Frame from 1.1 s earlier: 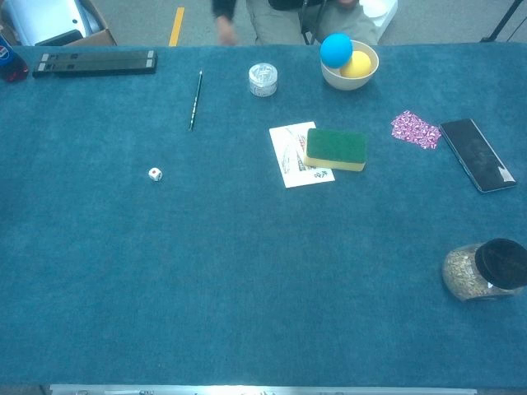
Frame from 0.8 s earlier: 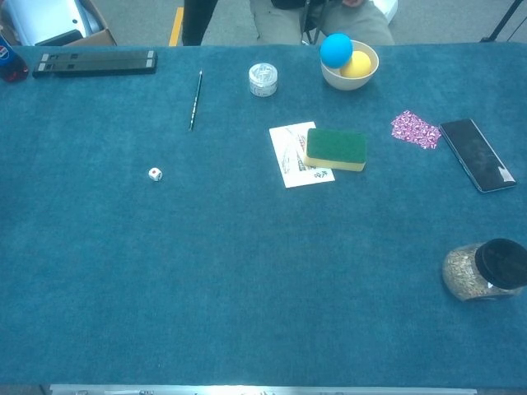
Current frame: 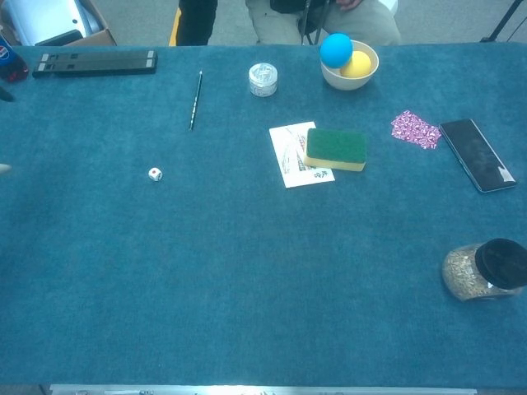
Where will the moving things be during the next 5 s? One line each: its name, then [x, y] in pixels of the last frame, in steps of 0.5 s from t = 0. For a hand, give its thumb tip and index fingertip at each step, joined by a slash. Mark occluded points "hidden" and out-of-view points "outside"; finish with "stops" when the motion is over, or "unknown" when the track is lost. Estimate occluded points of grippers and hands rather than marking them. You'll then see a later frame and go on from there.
white die: [156, 174] [156, 174] [156, 174] [156, 174] [154, 178] [145, 193] [143, 196] [143, 196] [143, 196] [142, 197] [141, 202]
robot hand: [9, 168]/[13, 100] [94, 157]/[101, 123] [137, 149]/[139, 149] [160, 165]/[155, 162] [165, 171]/[158, 168] [156, 175]/[144, 172] [145, 173]/[135, 169] [148, 174]/[140, 170] [148, 180]/[139, 177] [148, 184]/[140, 180] [144, 190]/[136, 185]
human hand on the left: outside [207, 26]/[192, 39] outside [293, 1]/[294, 6] [292, 5]/[294, 13] [288, 8]/[292, 16] [289, 9]/[292, 16] [290, 8]/[293, 16] [294, 9]/[296, 15] [303, 9]/[306, 15] [310, 10]/[313, 16]
human hand on the right: [338, 2]/[342, 8] outside outside [308, 1]/[304, 6] [321, 4]/[318, 11] [319, 5]/[317, 14] [319, 4]/[317, 13] [321, 3]/[319, 12] [324, 3]/[322, 11] [332, 5]/[328, 12] [338, 6]/[334, 13]

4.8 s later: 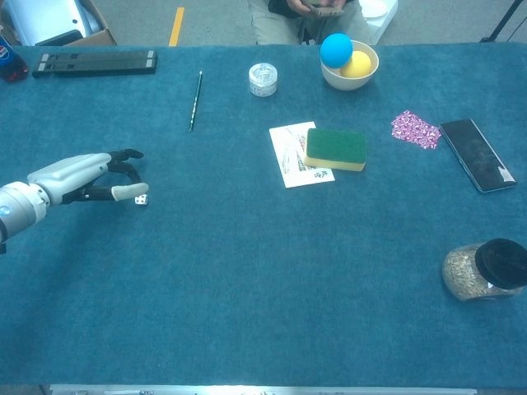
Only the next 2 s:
robot hand: [147, 188]/[138, 184] [140, 193]/[133, 188] [127, 165]/[120, 160] [57, 128]/[53, 100] outside
human hand on the left: [309, 9]/[312, 16] [313, 12]/[315, 17] [314, 12]/[315, 17] [323, 16]/[318, 19] [324, 18]/[318, 20]
human hand on the right: [336, 7]/[332, 13] [340, 5]/[338, 14] [342, 4]/[340, 14] [349, 3]/[348, 15] [353, 3]/[352, 15]

